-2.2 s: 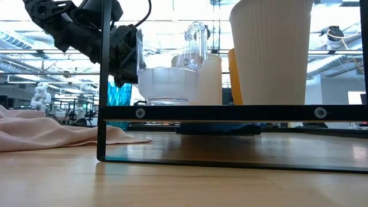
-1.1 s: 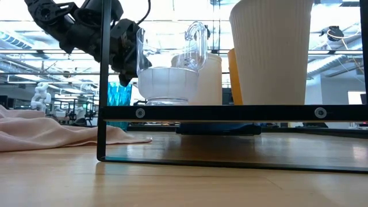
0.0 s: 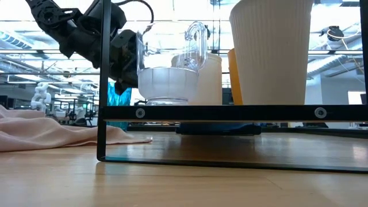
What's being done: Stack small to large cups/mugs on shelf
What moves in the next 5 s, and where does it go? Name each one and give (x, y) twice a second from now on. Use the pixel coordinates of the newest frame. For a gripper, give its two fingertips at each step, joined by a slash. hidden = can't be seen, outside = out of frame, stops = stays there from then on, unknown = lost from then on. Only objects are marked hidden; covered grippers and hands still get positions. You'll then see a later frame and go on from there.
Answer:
translucent blue cup: (118, 106) (118, 106) (118, 106) (118, 106) (118, 106) (118, 106) (118, 106) (117, 104) (119, 89) (135, 40) hidden
robot's left gripper: (158, 88)/(158, 87) (140, 72)/(140, 71) (123, 57)/(123, 56) (107, 63)/(108, 61) (110, 73)/(108, 71) (119, 71)/(117, 69) (120, 86)/(118, 84) (118, 88)/(118, 88) (119, 73)/(119, 73) outside outside

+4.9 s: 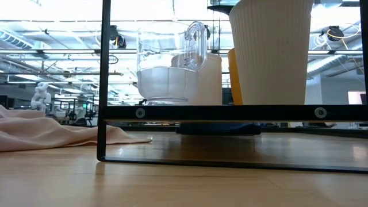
robot's right gripper: outside/(207, 5) outside outside outside outside outside outside outside outside outside outside

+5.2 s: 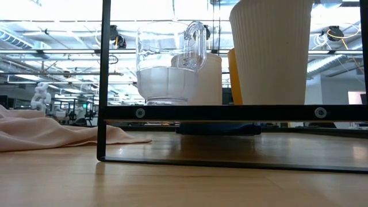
translucent blue cup: hidden hidden hidden (235, 1) (238, 12) (243, 25) (243, 41) (239, 56) (236, 72) (234, 79) (233, 80)
robot's right gripper: outside outside outside outside/(227, 4) (226, 9)/(237, 24) (228, 33)/(239, 46) (237, 64)/(248, 72) (232, 77)/(244, 83) (227, 93)/(240, 97) (225, 98)/(238, 102) (225, 99)/(239, 103)

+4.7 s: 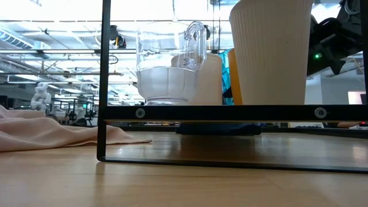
robot's right gripper: (225, 99)/(239, 103) (225, 100)/(240, 104) (226, 105)/(239, 108) (230, 113)/(242, 114) (240, 112)/(251, 113) (246, 58)/(250, 76) outside/(251, 9) outside outside outside outside

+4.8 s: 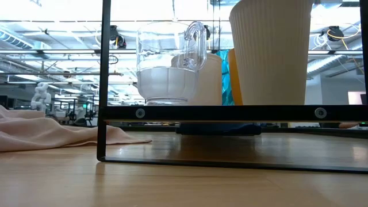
robot's left gripper: outside outside outside (112, 13)/(112, 13) outside outside (86, 20)/(85, 20) (103, 49)/(103, 49) (106, 49)/(105, 49) (106, 49)/(105, 49) (99, 25)/(98, 24)
robot's right gripper: outside outside outside (268, 11)/(268, 11) (274, 29)/(274, 29) (283, 30)/(283, 30) (281, 41)/(281, 41) (279, 50)/(279, 50) (270, 53)/(270, 53) (270, 53)/(270, 53) (274, 51)/(274, 51)

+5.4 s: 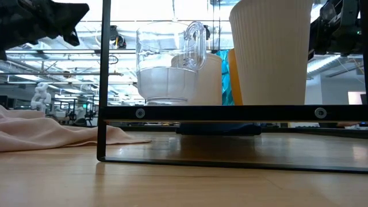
robot's left gripper: (90, 7)/(90, 7) (89, 25)/(89, 25) (88, 57)/(88, 57) (90, 62)/(89, 62) (90, 60)/(90, 60) stops
robot's right gripper: (278, 44)/(278, 44) (283, 73)/(283, 73) (284, 62)/(284, 62) (286, 61)/(286, 61) (290, 58)/(290, 58) (290, 56)/(290, 56) (289, 53)/(289, 53) stops

